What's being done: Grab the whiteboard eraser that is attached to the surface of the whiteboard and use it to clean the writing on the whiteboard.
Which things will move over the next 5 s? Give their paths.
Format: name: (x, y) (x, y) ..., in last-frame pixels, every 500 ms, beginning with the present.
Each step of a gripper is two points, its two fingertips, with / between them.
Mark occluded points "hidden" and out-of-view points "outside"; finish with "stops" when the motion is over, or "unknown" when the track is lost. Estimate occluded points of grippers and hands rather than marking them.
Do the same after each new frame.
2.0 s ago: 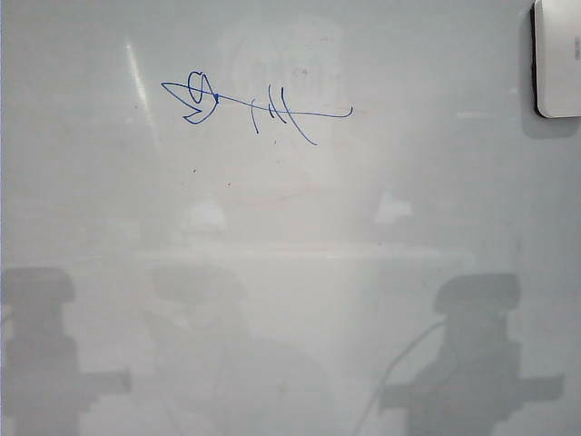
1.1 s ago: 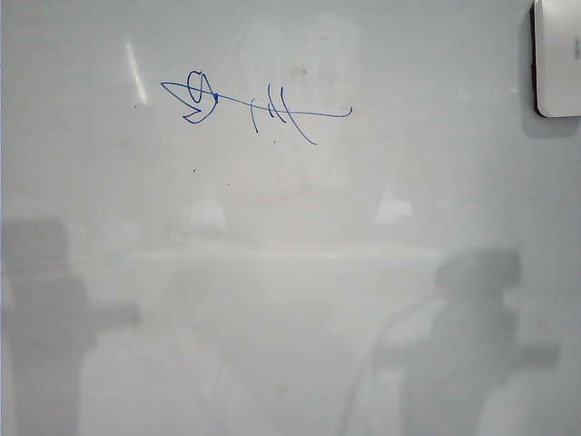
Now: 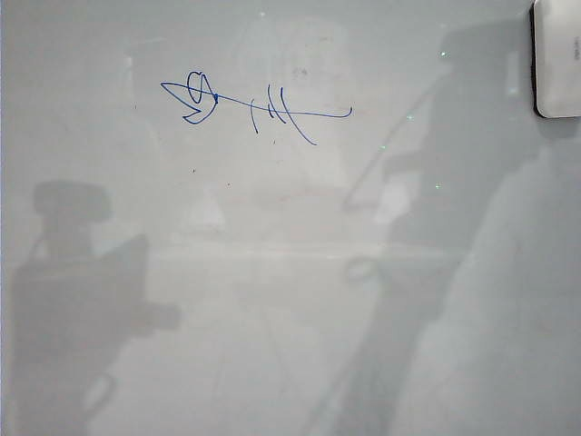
white whiteboard eraser: (567, 54) (567, 54) (567, 54) (567, 54) (567, 54) (567, 55) (566, 55) (565, 55) (543, 45) (373, 17) (343, 53)
robot's right gripper: outside outside outside outside (576, 24)/outside (562, 37)/outside (545, 46)/outside (558, 50)/outside (542, 30)/outside (343, 11)/outside (334, 55)/(383, 34)

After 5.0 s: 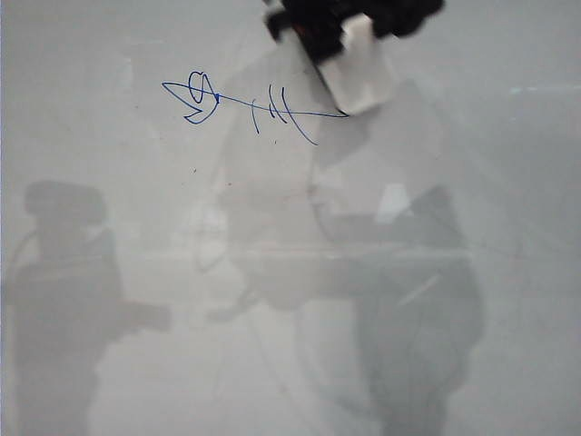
white whiteboard eraser: (342, 52) (373, 85) (374, 109) (343, 110) (247, 94) (153, 86) (188, 76) (420, 41) (529, 41) (578, 48) (576, 58)
robot's right gripper: (332, 52)/(380, 32) (356, 99)/(410, 88) (368, 111)/(419, 104) (324, 111)/(373, 109) (232, 94)/(282, 96) (139, 90)/(191, 96) (148, 97)/(200, 94) (408, 30)/(469, 14) (566, 27)/outside outside (574, 50)/outside

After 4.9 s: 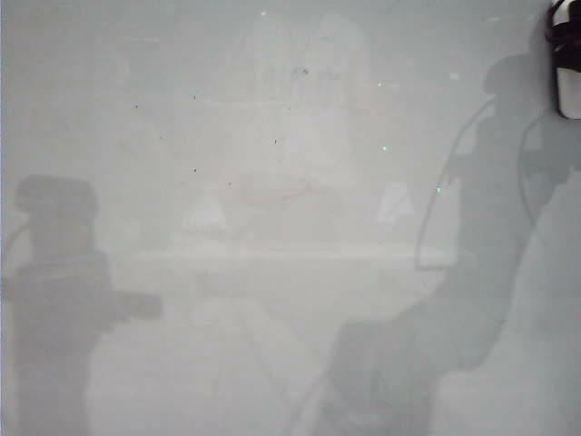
white whiteboard eraser: (579, 57) (565, 59) (565, 59) (570, 58) stops
robot's right gripper: (579, 48)/outside (557, 59)/outside (564, 9)/outside outside outside outside outside outside outside outside outside

